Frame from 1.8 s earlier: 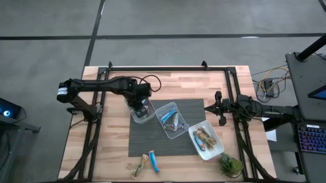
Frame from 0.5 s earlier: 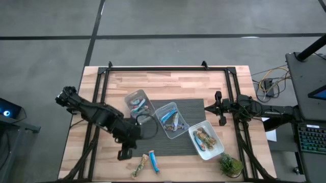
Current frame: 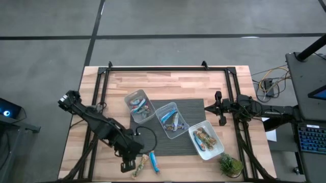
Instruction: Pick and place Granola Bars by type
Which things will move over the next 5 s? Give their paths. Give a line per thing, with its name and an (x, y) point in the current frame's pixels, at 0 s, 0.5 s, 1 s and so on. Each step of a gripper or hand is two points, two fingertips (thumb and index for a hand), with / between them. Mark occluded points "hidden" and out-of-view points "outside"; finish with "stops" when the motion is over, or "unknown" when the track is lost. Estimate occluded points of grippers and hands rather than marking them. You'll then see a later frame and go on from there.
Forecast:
robot's left gripper: (134, 158)/(134, 158) (139, 165)/(139, 165) (140, 169)/(140, 169) (141, 170)/(141, 170) (139, 169)/(139, 169) (138, 167)/(138, 167) (142, 165)/(142, 165) (142, 169)/(142, 169) (147, 169)/(142, 168) (146, 167)/(140, 166) (149, 167)/(143, 165)

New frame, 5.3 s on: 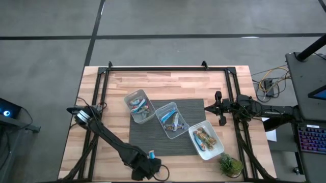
green and tan granola bar: hidden hidden hidden hidden hidden hidden hidden (172, 154) (190, 148) (203, 138) (205, 130)
robot's left gripper: (150, 168)/(144, 166) (147, 166)/(141, 165) (146, 165)/(140, 163) (147, 166)/(142, 164) (146, 165)/(143, 164) (148, 162)/(146, 161) (151, 155)/(149, 156) (172, 147)/(170, 149) (188, 143)/(187, 146) (202, 135)/(202, 137) (204, 130)/(205, 132)

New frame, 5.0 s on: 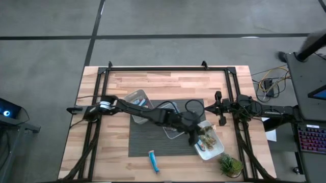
passerby's hand: outside (295, 35)/(298, 40) (255, 26)/(258, 30) (214, 18)/(217, 21) (148, 13)/(151, 16) (124, 7)/(127, 10) (116, 3)/(114, 5) (184, 8)/(181, 11) (236, 15)/(236, 18) (279, 22)/(282, 25) (305, 26)/(310, 29)
robot's left gripper: (204, 130)/(205, 132) (201, 134)/(201, 135) (200, 135)/(200, 136) (200, 135)/(200, 136) (200, 135)/(200, 136) (199, 133)/(201, 138) (199, 133)/(201, 138) (200, 143)/(200, 143) (186, 152)/(186, 152) (175, 165)/(175, 165) (158, 180)/(158, 180)

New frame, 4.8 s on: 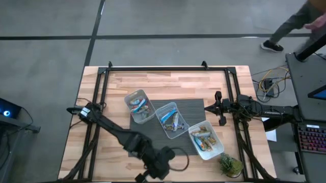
robot's left gripper: (164, 178)/(164, 178) (157, 172)/(157, 172) (155, 163)/(155, 163) (158, 160)/(152, 164) (157, 159)/(150, 162) (158, 157)/(151, 160) (157, 155)/(151, 158) (157, 156)/(151, 159) (155, 158)/(151, 159) (154, 159)/(152, 160) (153, 160)/(151, 160)

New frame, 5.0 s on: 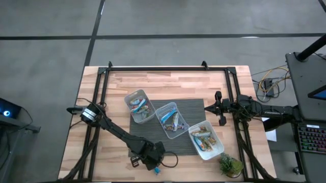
blue granola bar: (154, 163) (161, 163) (176, 158) (189, 149) (201, 140) (208, 140) (212, 138) (208, 139) (204, 142) (203, 139) (203, 139)
robot's left gripper: (153, 160)/(151, 160) (159, 159)/(158, 159) (171, 155)/(170, 156) (184, 145)/(183, 146) (194, 137)/(194, 139) (202, 141)/(202, 142) (205, 141)/(205, 142) (203, 142)/(203, 143) (201, 141)/(202, 145) (202, 143)/(202, 145) (202, 143)/(202, 143)

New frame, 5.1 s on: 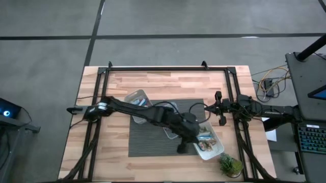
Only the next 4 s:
robot's left gripper: (199, 141)/(199, 141) (172, 127)/(172, 127) (150, 115)/(150, 115) (143, 107)/(143, 107) (141, 114)/(141, 114) (135, 114)/(135, 114) (132, 115)/(132, 115) (129, 115)/(129, 115) (129, 116)/(129, 116)

